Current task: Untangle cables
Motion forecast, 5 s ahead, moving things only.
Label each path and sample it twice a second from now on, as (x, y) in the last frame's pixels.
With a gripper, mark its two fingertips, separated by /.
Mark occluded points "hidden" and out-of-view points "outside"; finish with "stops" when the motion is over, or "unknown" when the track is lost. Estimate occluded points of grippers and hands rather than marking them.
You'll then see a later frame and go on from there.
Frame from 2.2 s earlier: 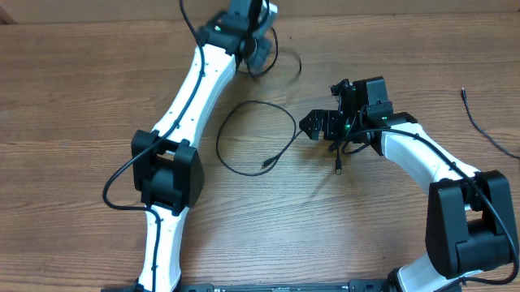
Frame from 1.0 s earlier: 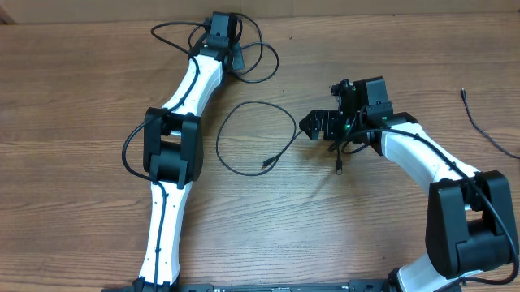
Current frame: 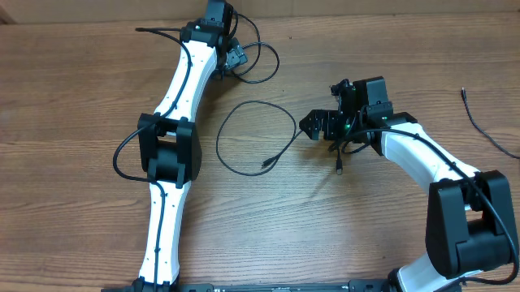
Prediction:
thick coiled black cable: (240, 49) (240, 49) (244, 60) (236, 64) (222, 61) (218, 59) (220, 68) (220, 68) (215, 69) (209, 70) (205, 73)
robot's left gripper: (206, 77)/(235, 60) (204, 78)/(234, 64) (225, 80)/(231, 79) (214, 90)/(214, 90) (195, 64)/(195, 64) (182, 66)/(198, 60) (186, 91)/(211, 78) (194, 95)/(208, 86) (193, 104)/(193, 104) (176, 80)/(176, 80) (180, 67)/(180, 67)

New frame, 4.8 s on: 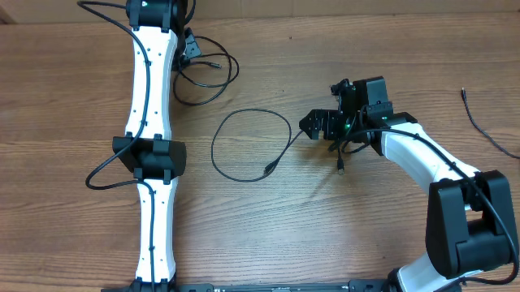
thick coiled black cable: (206, 71) (204, 78) (203, 82) (203, 82) (203, 82) (203, 82) (203, 82) (203, 80) (202, 74) (202, 68) (213, 62)
robot's left gripper: (179, 67)/(179, 67) (163, 71)/(182, 61) (147, 72)/(183, 55) (90, 54)/(126, 25) (178, 58)/(214, 46) (211, 80)/(241, 75) (216, 87)/(244, 83) (219, 89)/(237, 85) (228, 86)/(229, 86) (228, 65)/(228, 65) (222, 51)/(223, 51)
robot's right gripper: (302, 124)/(331, 124) (296, 125)/(322, 126) (290, 101)/(323, 99) (258, 88)/(293, 82) (322, 75)/(356, 86) (344, 80)/(378, 95) (344, 80)/(378, 95) (344, 80)/(378, 95) (344, 80)/(377, 95) (343, 86)/(376, 101) (356, 112)/(390, 127)

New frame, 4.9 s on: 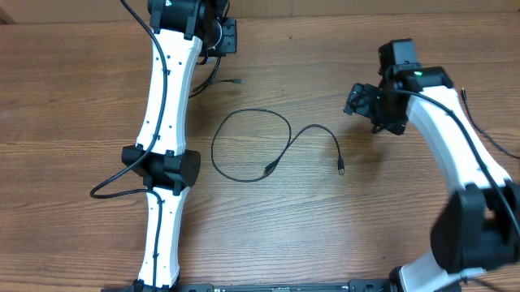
thick coiled black cable: (203, 61) (252, 67) (390, 54) (393, 59) (393, 64) (392, 67) (392, 66) (392, 65) (391, 64) (405, 61) (419, 58)
robot's left gripper: (222, 49)/(222, 49) (269, 53)/(269, 53) (393, 66)/(393, 67) (412, 46)/(412, 46) (382, 67)/(399, 91) (287, 9)/(325, 22) (239, 26)/(279, 26) stops
robot's right gripper: (350, 109)/(382, 123) (390, 141)/(433, 163) (389, 172)/(423, 201) (388, 179)/(421, 210) (387, 167)/(418, 197) (376, 137)/(408, 165) (390, 83)/(418, 108) (388, 84)/(413, 103) (403, 83)/(403, 83) (466, 72)/(466, 72) (429, 68)/(455, 84)

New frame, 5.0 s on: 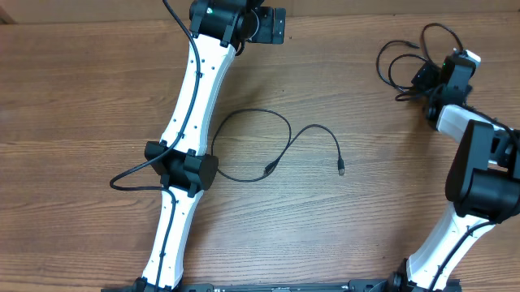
robot's left gripper: (239, 28)/(278, 27) (239, 28)/(278, 27) (228, 45)/(268, 45) (218, 44)/(267, 49) (226, 36)/(278, 42) outside (177, 55)/(219, 50) (222, 84)/(261, 93) (282, 130)/(301, 150) (274, 155)/(286, 166) (280, 164)/(281, 164)
robot's right gripper: (429, 68)/(455, 84) (462, 52)/(494, 80) (443, 81)/(469, 116) (423, 99)/(452, 132) (423, 105)/(456, 137) (423, 104)/(460, 132) (418, 104)/(455, 130) (396, 104)/(428, 130) (393, 110)/(425, 136) stops

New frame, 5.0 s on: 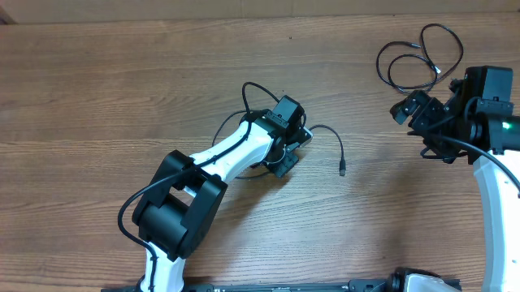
thin black USB cable: (275, 144) (312, 126) (315, 124) (314, 124) (314, 124) (314, 124) (314, 125) (326, 129) (380, 154) (420, 166) (429, 165)
robot's left gripper: (280, 164)/(281, 164) (320, 126)/(320, 126) (309, 110)/(332, 142) (232, 35)/(273, 50) (210, 35)/(253, 43) stops
robot's right gripper: (393, 110)/(425, 137) (417, 100)/(442, 133) (428, 104)/(450, 140) (357, 101)/(385, 129) (326, 113)/(356, 134) (322, 115)/(351, 136) (320, 125)/(342, 139) (338, 138)/(338, 138) (421, 178)/(421, 178) (478, 191)/(479, 194) (466, 149)/(481, 172)

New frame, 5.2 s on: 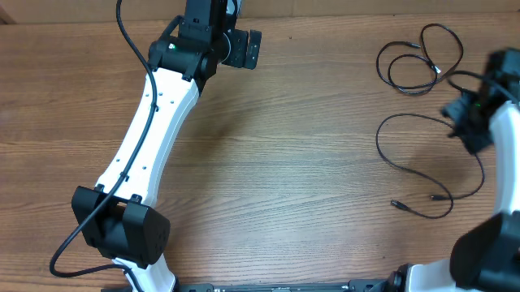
robot's right gripper: (443, 115)/(462, 139) (369, 113)/(395, 130) (378, 122)/(418, 145) (382, 127)/(427, 145) (383, 156)/(425, 163) (387, 164)/(428, 169) (395, 159)/(435, 164) (387, 157)/(427, 160) (381, 160)/(421, 162) (375, 162)/(419, 161) (374, 163)/(418, 160)

